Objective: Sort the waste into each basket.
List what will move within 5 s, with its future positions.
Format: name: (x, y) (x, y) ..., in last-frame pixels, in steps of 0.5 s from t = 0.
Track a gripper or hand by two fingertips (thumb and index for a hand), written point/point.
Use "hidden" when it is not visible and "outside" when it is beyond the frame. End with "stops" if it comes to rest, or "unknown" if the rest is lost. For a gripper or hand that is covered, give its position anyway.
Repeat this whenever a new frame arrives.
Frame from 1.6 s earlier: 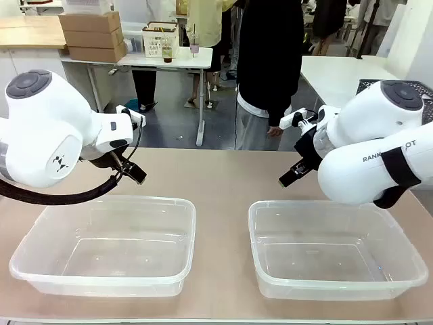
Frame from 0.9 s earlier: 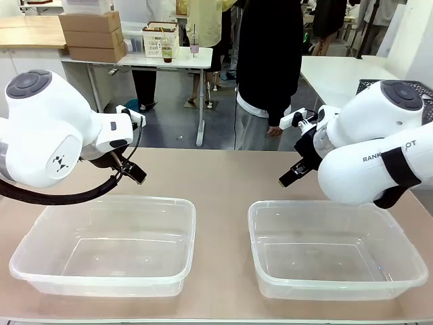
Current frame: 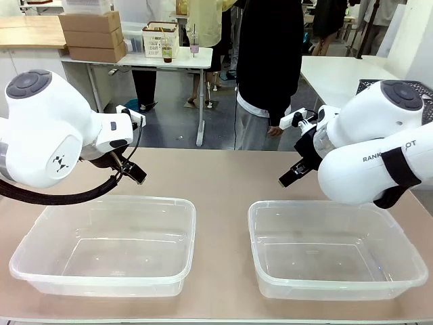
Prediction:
dark gray perforated basket: (399, 106) (399, 106) (399, 106) (397, 108) (370, 137) (346, 166) (346, 166) (346, 166) (346, 166) hidden hidden
crushed red can: hidden hidden hidden hidden (395, 149) (362, 185) (362, 185) (362, 185) (362, 185) hidden hidden
crushed red can: hidden hidden hidden hidden (357, 124) (328, 156) (328, 156) (328, 156) hidden hidden hidden
hand on the left: (269, 131)/(271, 136) (261, 128)/(260, 134) (253, 126)/(250, 131) (215, 131)/(212, 136) (206, 142)/(203, 148) (212, 140)/(209, 146) (259, 125)/(255, 135) (288, 116)/(283, 129) outside outside outside
hand on the right: outside outside outside (352, 93)/(364, 89) (358, 109)/(368, 107) (357, 137)/(367, 136) outside outside outside outside outside
robot's left gripper: (140, 181)/(117, 167) (129, 171)/(102, 158) (120, 150)/(86, 136) (128, 123)/(100, 124) (42, 54)/(31, 87) (46, 53)/(35, 86) (50, 78)/(32, 107) outside outside (19, 216)/outside (23, 212)/outside
robot's right gripper: (304, 167)/(282, 182) (305, 154)/(282, 168) (338, 127)/(313, 144) (340, 138)/(320, 136) outside/(427, 104) (428, 139)/(419, 108) (412, 138)/(401, 109) (260, 195)/(231, 181) (260, 197)/(231, 184) (234, 267)/(188, 275) (240, 254)/(194, 260)

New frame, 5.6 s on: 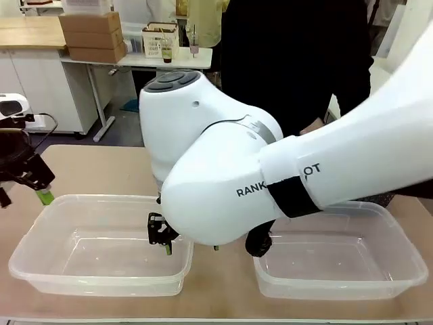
clear plastic bin: (106, 244) (106, 244) (106, 244) (106, 244) (104, 240) (107, 228) (119, 210) (133, 200) (169, 189) (218, 176) (225, 179)
hand on the left: (323, 134)/(321, 146) outside outside outside outside outside (337, 173)/(353, 177) (319, 157)/(333, 161) (325, 158)/(338, 162) (345, 171)/(359, 175) (347, 174)/(359, 180)
hand on the right: outside outside outside outside outside outside (344, 150)/(357, 157) (347, 155)/(363, 167) (351, 156)/(366, 165) (353, 152)/(366, 159) outside
robot's left gripper: (46, 205)/(8, 207) (65, 228)/(31, 229) (54, 229)/(45, 230) (48, 230)/(47, 230) (47, 228)/(45, 228) (40, 219)/(37, 219) (52, 185)/(49, 185) (56, 191)/(53, 192) (97, 171)/(94, 171) (153, 160)/(150, 160) (152, 162)/(149, 162)
robot's right gripper: (213, 248)/(170, 249) (207, 238)/(165, 237) (194, 245)/(183, 244) (189, 244)/(187, 244) (190, 242)/(187, 242) (194, 230)/(192, 230) (227, 192)/(224, 193) (229, 190)/(226, 190) (258, 179)/(255, 179) (304, 176)/(301, 175) (300, 178)/(297, 178)

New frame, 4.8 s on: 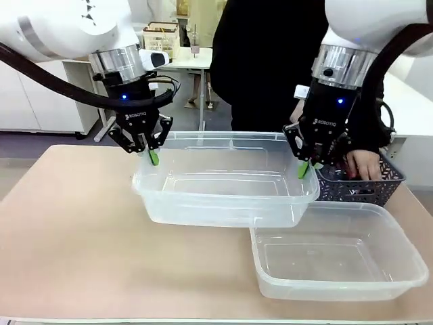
crushed red can: (352, 171) (354, 171) (358, 175) (363, 171) (289, 106) (240, 141) (235, 179) stops
crushed black and silver can: hidden hidden hidden hidden (350, 179) (348, 177) (301, 97) (245, 100) (198, 164) (180, 195) (180, 195)
crushed red can: hidden hidden hidden (329, 149) (329, 149) (329, 149) (329, 149) (329, 149) (336, 137) (306, 104) (242, 137)
hand on the left: (353, 175)/(367, 182) (339, 174)/(349, 177) (349, 173)/(366, 179) (362, 173)/(382, 179) (287, 99)/(295, 114) (240, 125)/(235, 144) (292, 66)/(296, 80) (245, 89)/(238, 107) (252, 84)/(252, 95) (267, 80)/(271, 88) (243, 119)/(240, 131)
hand on the right: outside (348, 161)/(359, 169) outside outside (346, 132)/(356, 138) (339, 163)/(359, 170) (308, 88)/(313, 103) (326, 135)/(336, 137) (338, 131)/(345, 141) (316, 101)/(320, 117) outside

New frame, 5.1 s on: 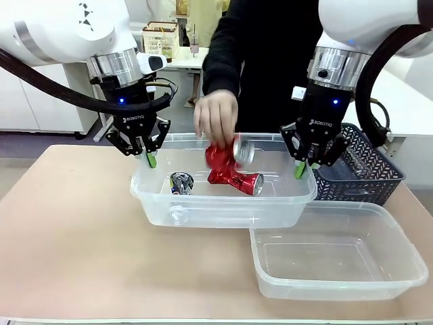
clear plastic bin: (223, 180) (223, 180) (223, 180) (214, 161) (206, 149) (206, 151) (206, 150) (207, 149) (208, 147) (205, 148) (203, 148)
crushed red can: (235, 178) (236, 176) (236, 176) (228, 159) (219, 148) (219, 150) (220, 149) (220, 148) (221, 146) (219, 146) (217, 147)
crushed black and silver can: (180, 195) (179, 194) (179, 194) (173, 175) (169, 163) (170, 166) (170, 165) (171, 163) (173, 160) (170, 162) (169, 162)
crushed red can: (229, 154) (226, 195) (225, 203) (217, 184) (209, 170) (210, 171) (210, 170) (210, 168) (210, 166) (208, 167) (206, 167)
hand on the left: (233, 132)/(229, 145) (215, 115)/(216, 126) (183, 105)/(203, 129) (166, 98)/(182, 133) (162, 103)/(181, 140) (164, 107)/(182, 143) (164, 106)/(183, 142) (165, 106)/(184, 141) (166, 106)/(185, 138) stops
hand on the right: outside outside (292, 93)/(273, 127) (275, 104)/(256, 135) (265, 113)/(244, 142) (262, 116)/(244, 145) (262, 115)/(244, 144) (261, 113)/(244, 144) (260, 110)/(245, 143) (256, 110)/(242, 143) (255, 110)/(240, 143)
robot's left gripper: (153, 165)/(150, 166) (153, 165)/(150, 166) (153, 165)/(150, 166) (149, 142)/(146, 142) (146, 135)/(143, 136) (147, 140)/(145, 140) (147, 139)/(144, 140) (155, 130)/(144, 132) (158, 120)/(128, 124) (156, 125)/(119, 130) (157, 124)/(120, 129)
robot's right gripper: (301, 177)/(298, 177) (301, 177)/(298, 177) (301, 177)/(298, 177) (289, 163)/(287, 163) (271, 146)/(269, 146) (272, 148)/(270, 148) (272, 148)/(270, 148) (285, 132)/(258, 124) (289, 115)/(263, 105) (292, 124)/(261, 115) (292, 120)/(261, 110)

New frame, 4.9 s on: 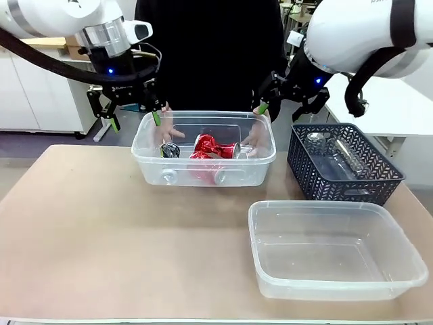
clear plastic bin: (204, 148) (201, 148) (199, 147) (173, 121) (78, 144) (59, 153) (59, 159) (58, 164) stops
crushed red can: (217, 147) (215, 147) (212, 146) (181, 125) (82, 143) (61, 152) (60, 157) (58, 163) stops
crushed black and silver can: (169, 162) (167, 162) (165, 161) (155, 127) (96, 132) (83, 137) (81, 142) (79, 146) stops
crushed red can: (206, 167) (204, 167) (202, 166) (173, 136) (99, 153) (82, 161) (78, 167) (75, 173) stops
hand on the left: (166, 106)/(185, 137) (159, 107)/(182, 136) (155, 111)/(178, 137) (110, 108)/(111, 127) (64, 114)/(62, 130) outside outside outside (291, 107)/(297, 119) (304, 139)/(315, 149) (316, 160)/(328, 172)
hand on the right: (255, 110)/(240, 143) (253, 110)/(238, 143) (251, 110)/(237, 143) (231, 103)/(227, 125) outside outside outside (291, 121)/(300, 123) (339, 129)/(352, 136) (342, 149)/(355, 154) (334, 137)/(348, 152)
robot's left gripper: (157, 124)/(120, 129) (159, 120)/(122, 126) (211, 148)/(164, 154) (252, 176)/(206, 185) (261, 196)/(220, 207) (273, 218)/(235, 229) (279, 235)/(239, 243) (272, 242)/(240, 247) (264, 246)/(247, 249) (261, 246)/(256, 246) (258, 243)/(257, 243)
robot's right gripper: (292, 120)/(261, 111) (294, 120)/(263, 110) (409, 131)/(370, 126) outside/(401, 136) outside/(414, 195) outside/(413, 220) (421, 231)/(384, 235) (416, 240)/(382, 243) (410, 239)/(387, 241) (401, 240)/(397, 241) (400, 238)/(397, 238)

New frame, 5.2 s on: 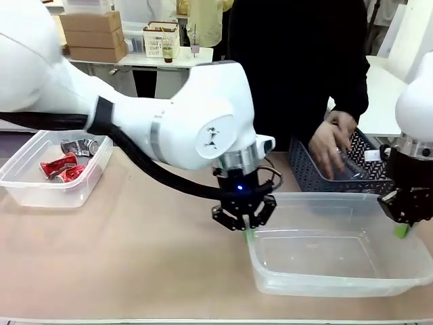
clear plastic bin: (336, 244) (284, 217) (201, 196) stops
clear plastic bottle with black neck ring: (342, 167) hidden (337, 169) (335, 168) (334, 167) (328, 150) (254, 105) (210, 145) (201, 186) (200, 193) (200, 197)
clear plastic bottle: (349, 160) hidden (350, 163) (350, 163) (348, 164) (336, 164) (325, 167) (322, 158) (303, 122) (245, 100) (200, 134)
hand on the left: (321, 166)/(332, 179) (326, 150)/(344, 160) (323, 173)/(334, 177) (315, 170)/(326, 171) (316, 173)/(330, 168) (309, 152)/(326, 148) (237, 104)/(262, 89) (224, 140)/(228, 134) (250, 134)/(238, 145) (246, 104)/(235, 117) (209, 146)/(192, 150)
hand on the right: (327, 123)/(343, 146) (338, 139)/(350, 149) (334, 139)/(354, 158) (331, 136)/(351, 151) (330, 142)/(353, 156) (325, 128)/(344, 138) (319, 123)/(334, 138) (321, 133)/(333, 148) (323, 135)/(332, 147) outside (318, 150)/(334, 162)
robot's left gripper: (254, 239)/(252, 239) (194, 213)/(192, 214) (120, 191)/(118, 191) (125, 191)/(123, 192) stops
robot's right gripper: (403, 236)/(401, 237) (366, 212)/(363, 212) (289, 190)/(286, 190) (283, 186)/(280, 186) stops

